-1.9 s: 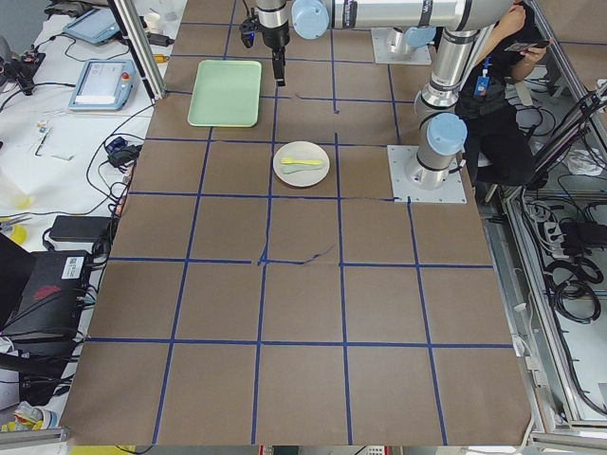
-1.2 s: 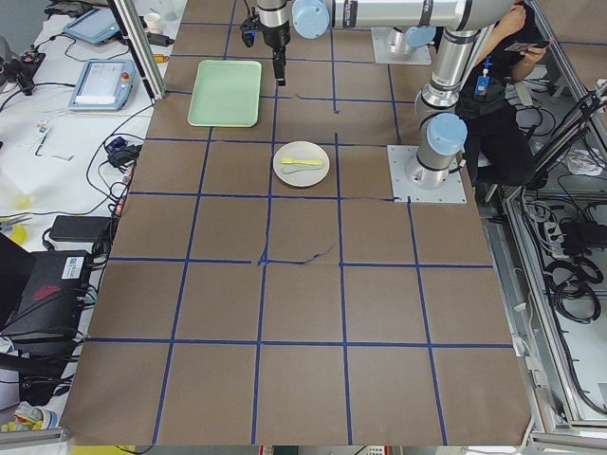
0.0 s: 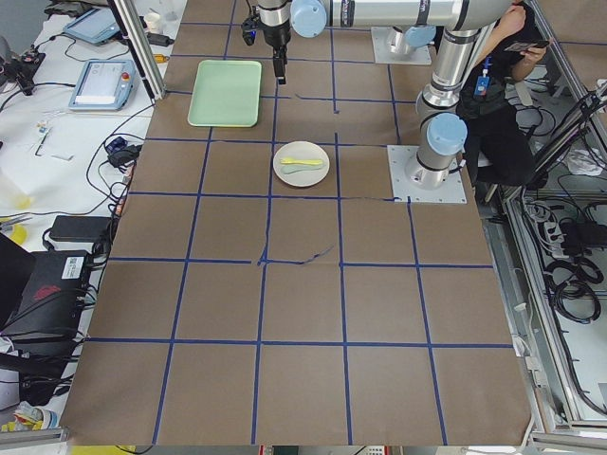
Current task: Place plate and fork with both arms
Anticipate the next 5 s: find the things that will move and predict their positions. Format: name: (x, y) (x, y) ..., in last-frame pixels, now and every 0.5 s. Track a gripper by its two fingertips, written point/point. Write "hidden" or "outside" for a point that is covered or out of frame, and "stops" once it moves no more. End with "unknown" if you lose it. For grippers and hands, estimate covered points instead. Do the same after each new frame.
robot's left gripper: (283, 84)/(283, 66) (282, 84)/(283, 66) (283, 84)/(283, 65) (283, 83)/(284, 64) (283, 83)/(284, 65) (284, 84)/(285, 65) (285, 91)/(286, 73) (282, 130)/(281, 111) (288, 175)/(288, 153) (295, 192)/(297, 169) (299, 197)/(302, 180)
robot's right gripper: (289, 1)/outside (289, 2)/outside (289, 3)/outside (289, 3)/outside (289, 3)/outside (289, 3)/outside (289, 3)/outside (289, 7)/outside (290, 11)/outside stops

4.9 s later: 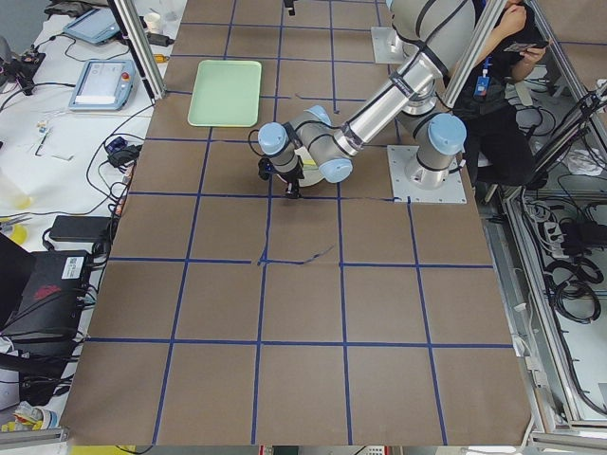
white round plate: (301, 164) (299, 165) (285, 149) (268, 130) hidden hidden hidden hidden hidden hidden (229, 89)
yellow plastic fork: (302, 161) (300, 163) (286, 146) (269, 126) hidden hidden hidden hidden hidden hidden hidden
robot's left gripper: (299, 197)/(302, 177) (299, 192)/(299, 189) (285, 174)/(286, 172) (256, 138)/(256, 136) (230, 105)/(230, 104) (227, 103)/(227, 101) (230, 106)/(230, 101) (224, 110)/(225, 92) (234, 117)/(237, 96) (243, 126)/(245, 105) (246, 128)/(248, 107)
robot's right gripper: (293, 15)/(295, 0) (292, 14)/outside (291, 13)/outside (291, 13)/outside (292, 14)/outside (292, 14)/(294, 0) (291, 14)/(294, 0) (276, 15)/(280, 1) (244, 31)/(248, 20) (232, 59)/(234, 51) (231, 79)/(232, 72)

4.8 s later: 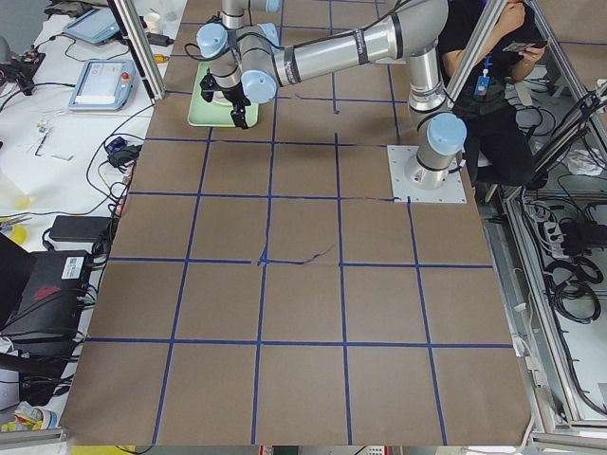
robot's left gripper: (246, 128)/(248, 106) (246, 129)/(248, 107) (243, 129)/(245, 107) (241, 129)/(243, 108) (241, 129)/(243, 108) (240, 129)/(243, 107) (241, 129)/(243, 107) (242, 127)/(245, 105) (242, 124)/(245, 102) (250, 113)/(252, 92) (269, 107)/(267, 88)
robot's right gripper: (231, 72)/(233, 66) (231, 83)/(232, 77) (233, 88)/(234, 82) (234, 90)/(234, 84) (233, 87)/(234, 84) (230, 78)/(230, 75) (226, 63)/(226, 61) (229, 68)/(230, 66) (230, 64)/(233, 56) (249, 33)/(252, 20) (275, 3)/outside

